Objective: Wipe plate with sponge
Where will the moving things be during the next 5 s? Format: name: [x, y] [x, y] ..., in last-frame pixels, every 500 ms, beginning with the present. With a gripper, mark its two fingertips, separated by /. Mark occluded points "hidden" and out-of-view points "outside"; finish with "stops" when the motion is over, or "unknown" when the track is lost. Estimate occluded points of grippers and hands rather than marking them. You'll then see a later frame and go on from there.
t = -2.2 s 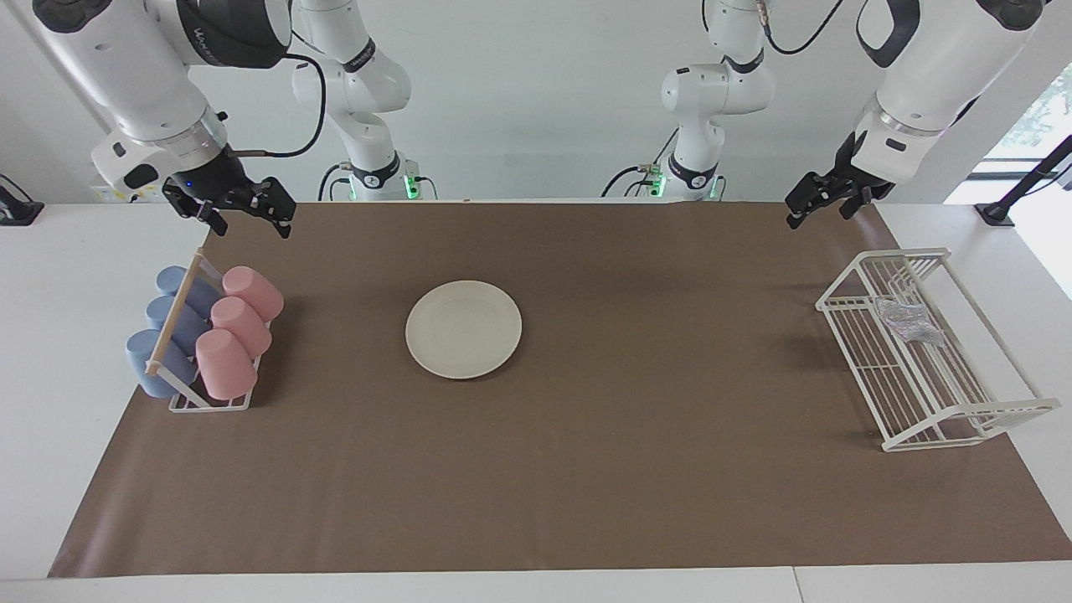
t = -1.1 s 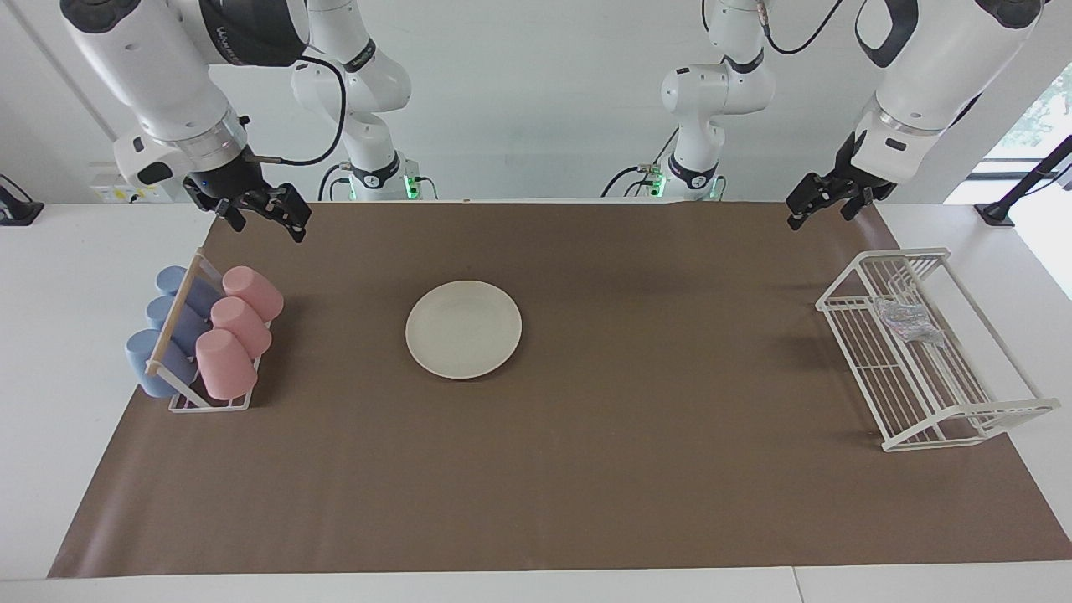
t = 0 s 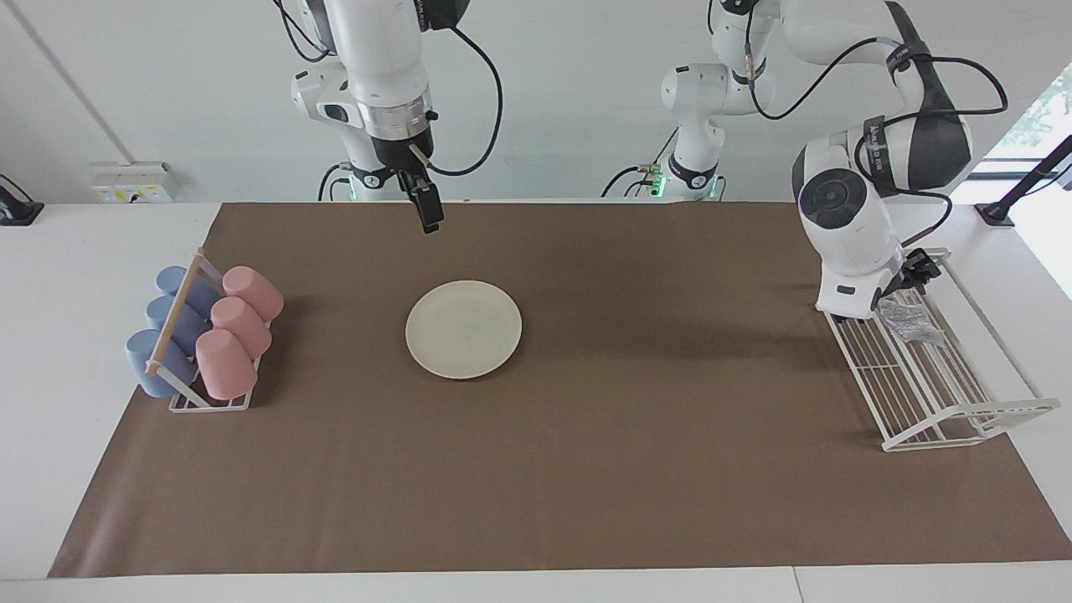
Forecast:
silvery mesh sponge: [909, 322] [909, 322] [911, 323] [912, 323] hidden [794, 290] [766, 276] [703, 262] [661, 255] [638, 254] [621, 253]
robot's left gripper: [864, 317]/[920, 290] [875, 342]/[926, 313] [883, 340]/[923, 317] [902, 330]/[905, 329] [898, 317]/[901, 315] [823, 300]/[825, 298] [773, 281]/[774, 281] [713, 263]/[714, 263] [677, 255]/[676, 256] [647, 253]/[647, 255] [632, 253]/[632, 254]
robot's right gripper: [410, 191]/[432, 230] [477, 210]/[496, 247] [504, 248]/[523, 286] [511, 243]/[531, 280] [524, 246]/[535, 284] [539, 245]/[549, 282] [538, 247]/[548, 285] [542, 247]/[550, 285] [556, 238]/[565, 275] [562, 234]/[572, 270] [578, 230]/[588, 266]

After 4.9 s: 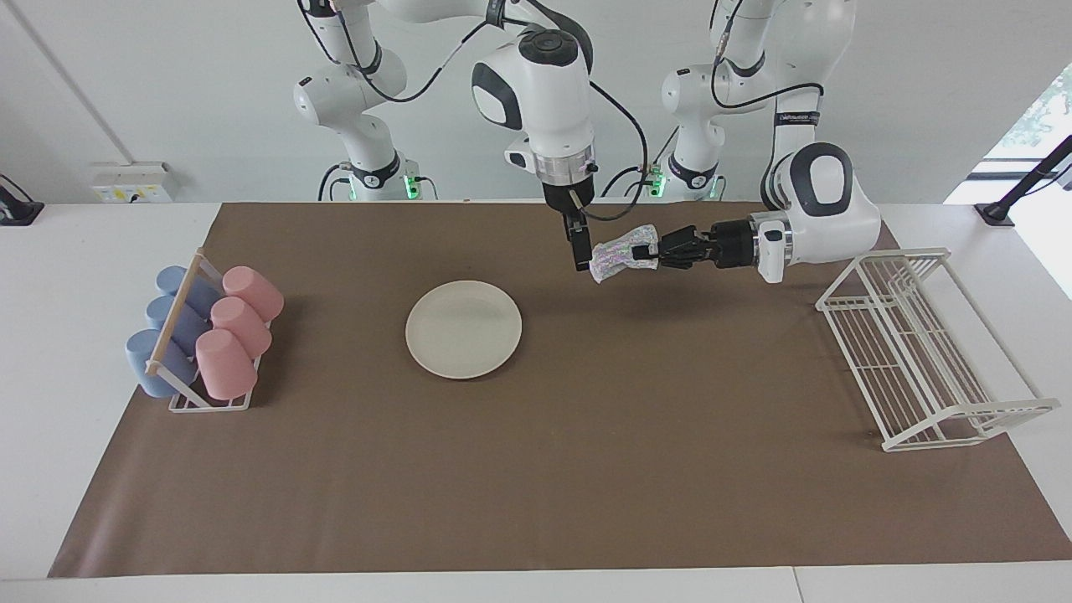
silvery mesh sponge: [623, 253] [616, 253] [613, 251] [611, 251] [606, 253] [551, 283] [503, 300] [491, 308] [463, 318] [461, 320] [482, 314]
robot's left gripper: [637, 254]/[637, 255] [629, 254]/[629, 255] [625, 253]/[625, 254] [621, 251]/[621, 253] [621, 250]/[621, 253] [631, 239]/[631, 259] [636, 244]/[638, 263] [670, 260]/[682, 275] [691, 269]/[714, 280] stops
robot's right gripper: [574, 234]/[583, 269] [589, 233]/[600, 266] [598, 232]/[608, 263] [600, 253]/[602, 260] [598, 257]/[599, 259] [539, 288]/[540, 291] [492, 304]/[493, 307] [484, 311]/[485, 313] [448, 325]/[449, 328] [446, 326]/[448, 329] [484, 315]/[485, 318]

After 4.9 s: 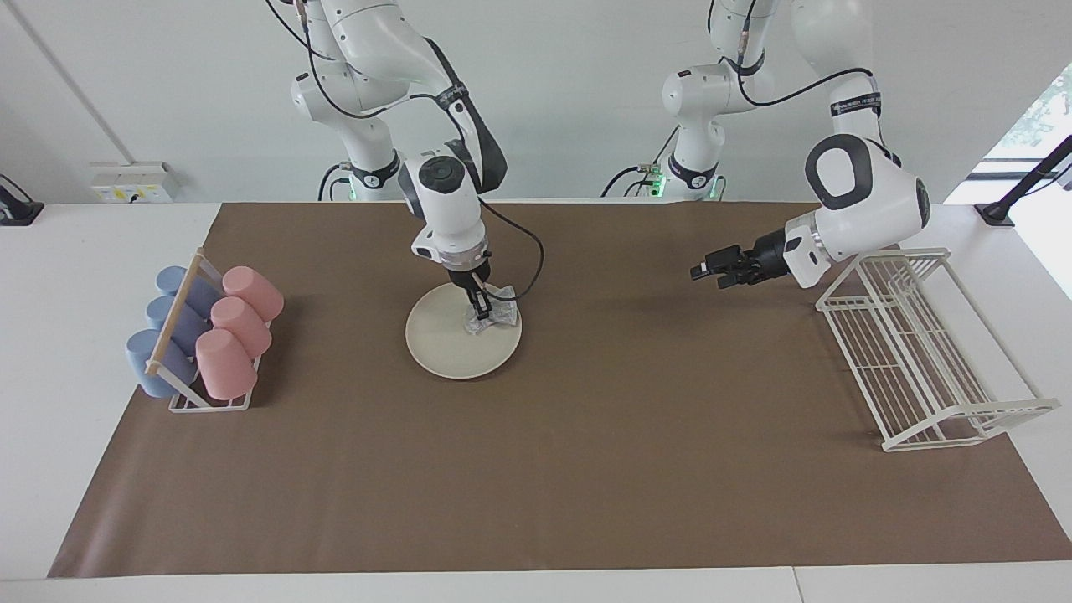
silvery mesh sponge: [491, 310] [461, 323] [455, 327] [496, 310] [525, 293] [574, 253] [586, 242] stops
robot's left gripper: [695, 276]/[719, 284] [695, 277]/[720, 285] [697, 279]/[721, 287] [691, 280]/[716, 287] [691, 281]/[716, 290] [676, 256]/[689, 274] [627, 230]/[641, 258] [613, 221]/[623, 250] [610, 237]/[612, 242] stops
robot's right gripper: [482, 316]/[483, 318] [462, 325]/[463, 328] [444, 332]/[445, 335] [492, 314]/[493, 317] [514, 302]/[515, 305] [565, 258]/[566, 261] [575, 248]/[576, 251] [575, 248]/[576, 251] [575, 248]/[576, 252] [574, 249]/[576, 253] [547, 241]/[564, 270]

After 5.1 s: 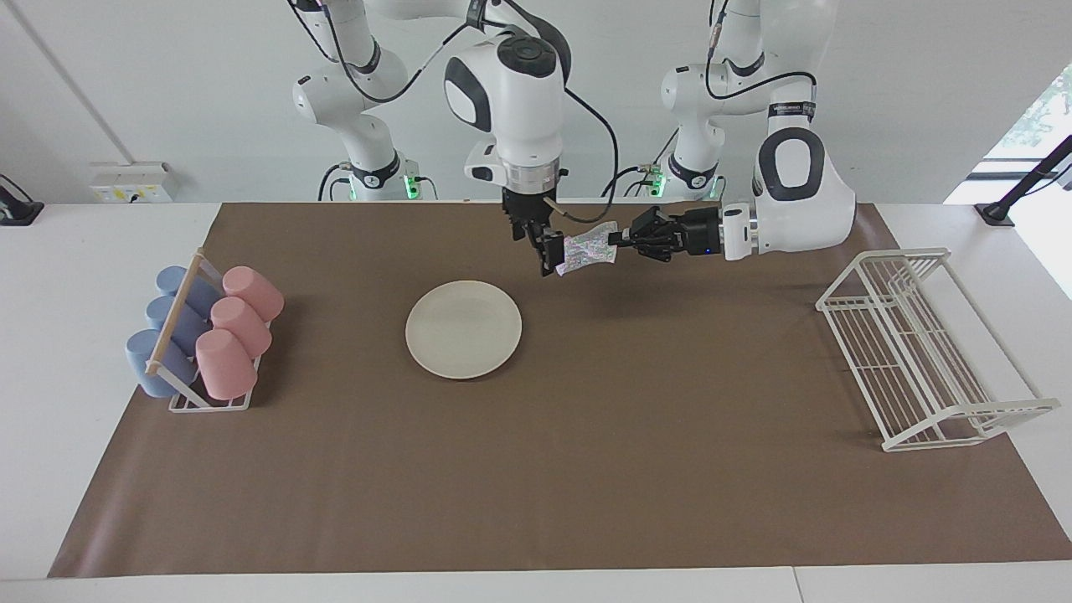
silvery mesh sponge: [586, 250] [602, 255] [625, 267] [651, 272] [706, 256] [782, 246] [878, 259] [906, 291] [918, 327] [918, 335] [918, 337]
robot's left gripper: [612, 240]/[612, 241] [624, 246]/[625, 246] [642, 256]/[643, 257] [653, 258]/[655, 258] [700, 240]/[702, 239] [766, 230]/[767, 229] [852, 248]/[853, 247] [906, 311]/[907, 311] [902, 328]/[903, 327] [897, 333]/[898, 332] [877, 345]/[912, 319]
robot's right gripper: [517, 242]/[544, 274] [424, 213]/[466, 239] [315, 229]/[371, 238] [296, 242]/[355, 239] [255, 254]/[315, 248] [243, 254]/[303, 249] [201, 246]/[264, 243] stops

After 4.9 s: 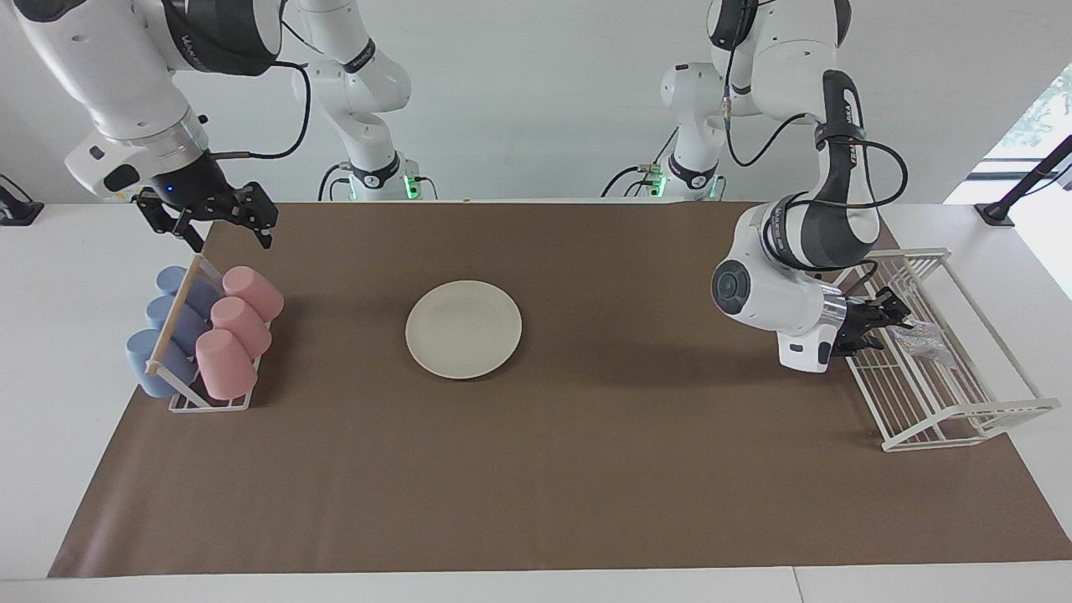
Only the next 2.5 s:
robot's left gripper: [884, 341]/[908, 324] [860, 347]/[907, 313] [850, 314]/[900, 281] [844, 259]/[894, 237] [806, 218]/[856, 207] [792, 226]/[842, 216]

